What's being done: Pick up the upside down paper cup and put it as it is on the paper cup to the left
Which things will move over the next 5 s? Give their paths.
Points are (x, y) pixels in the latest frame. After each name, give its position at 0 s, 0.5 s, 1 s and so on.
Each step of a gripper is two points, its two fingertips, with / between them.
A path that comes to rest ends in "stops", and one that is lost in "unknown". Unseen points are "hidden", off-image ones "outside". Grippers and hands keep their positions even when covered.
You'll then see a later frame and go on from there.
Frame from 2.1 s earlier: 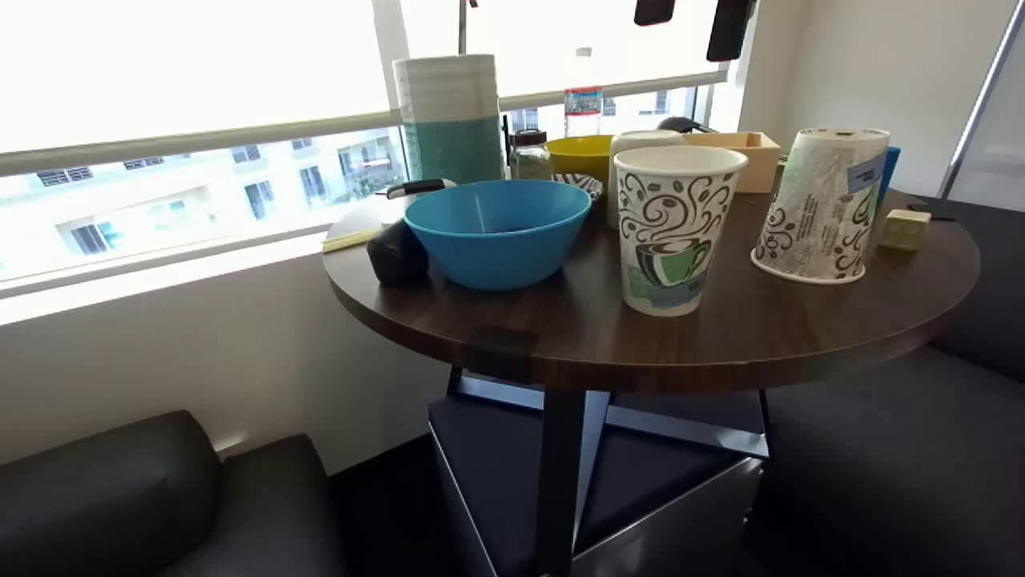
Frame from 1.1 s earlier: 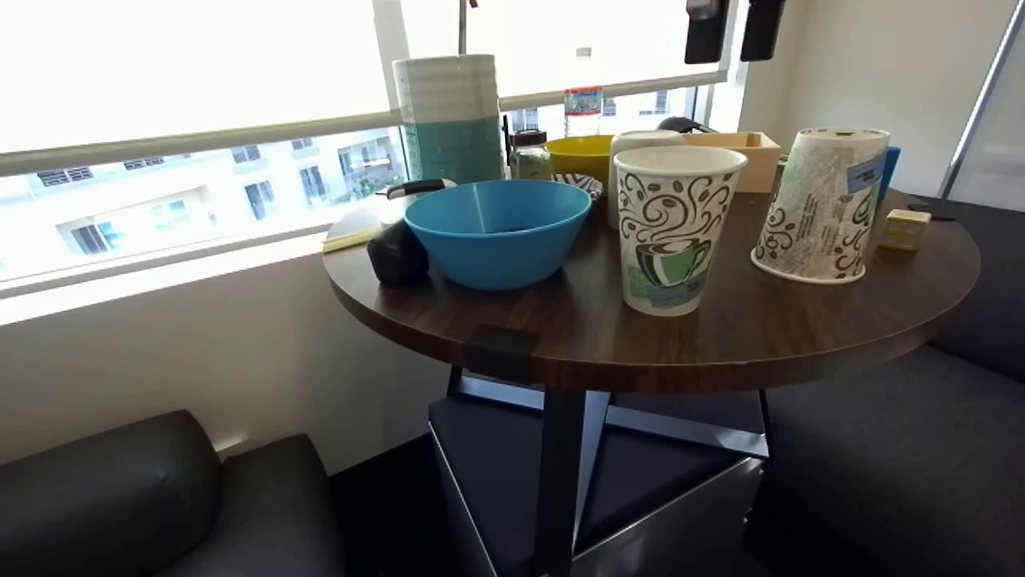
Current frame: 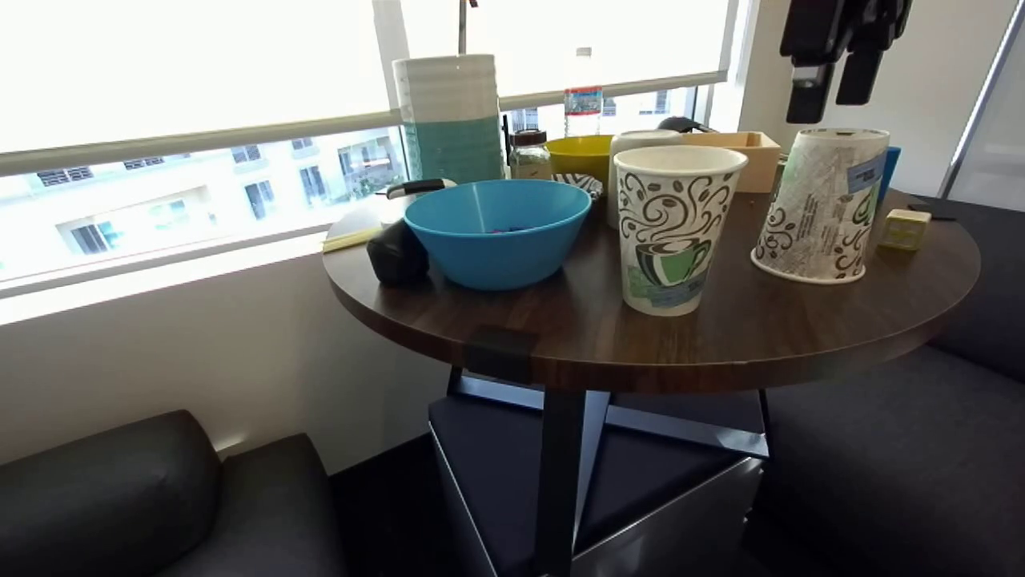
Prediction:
patterned paper cup: (823, 207) (823, 207) (824, 206) (830, 202) (830, 202) (827, 190) (835, 140) (794, 91) (745, 43) (711, 42) (698, 55)
gripper: (850, 104)/(804, 123) (851, 134)/(803, 154) (854, 136)/(806, 153) (846, 147)/(811, 159) (845, 146)/(812, 158) (844, 138)/(810, 149) (853, 85)/(820, 95) outside outside outside outside

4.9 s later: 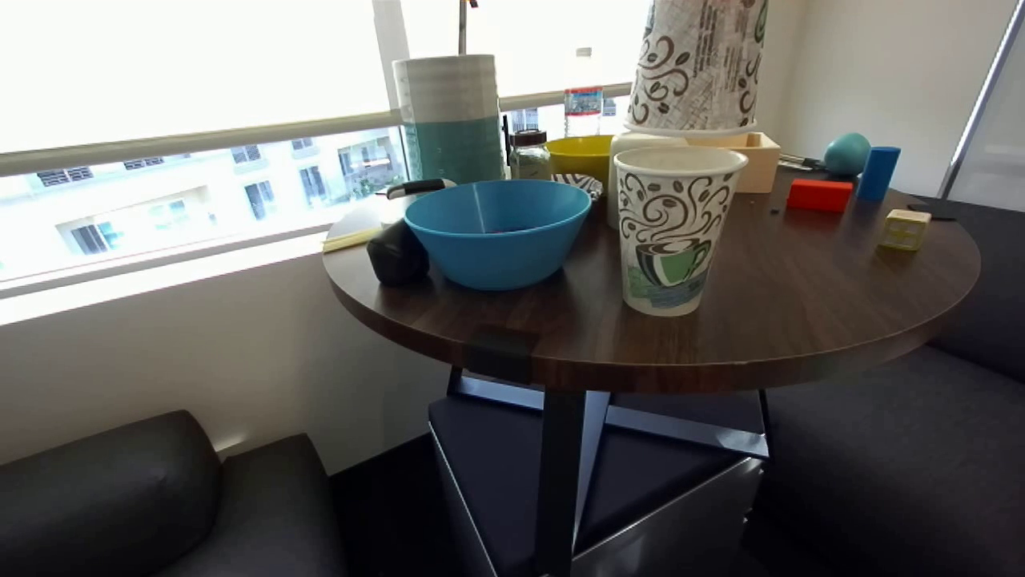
patterned paper cup: (700, 53) (694, 62) (698, 68) (697, 74) (694, 77) stops
gripper: outside outside outside outside outside outside stops

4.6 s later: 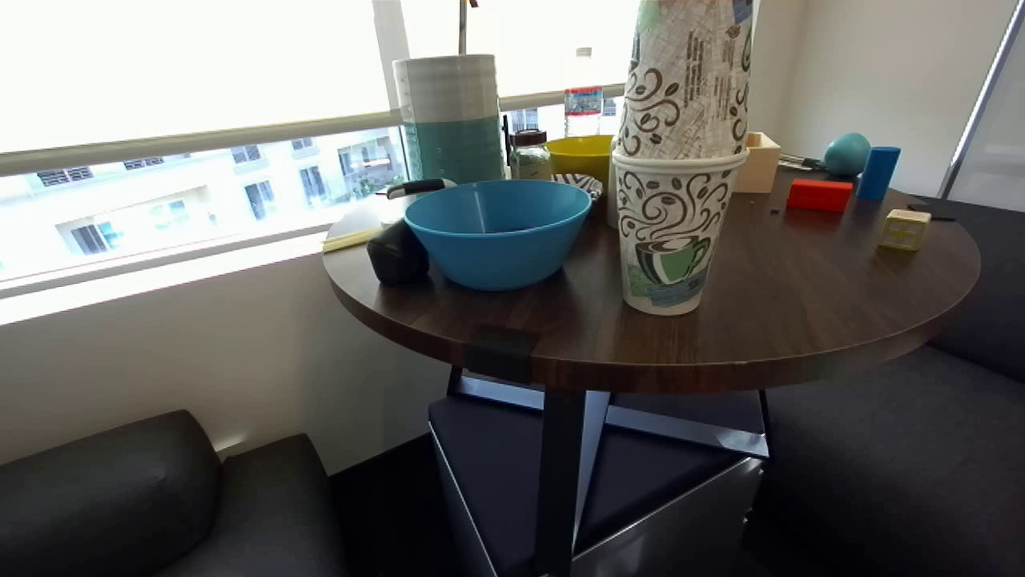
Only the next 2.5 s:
gripper: (683, 0)/outside (683, 0)/outside outside outside outside outside

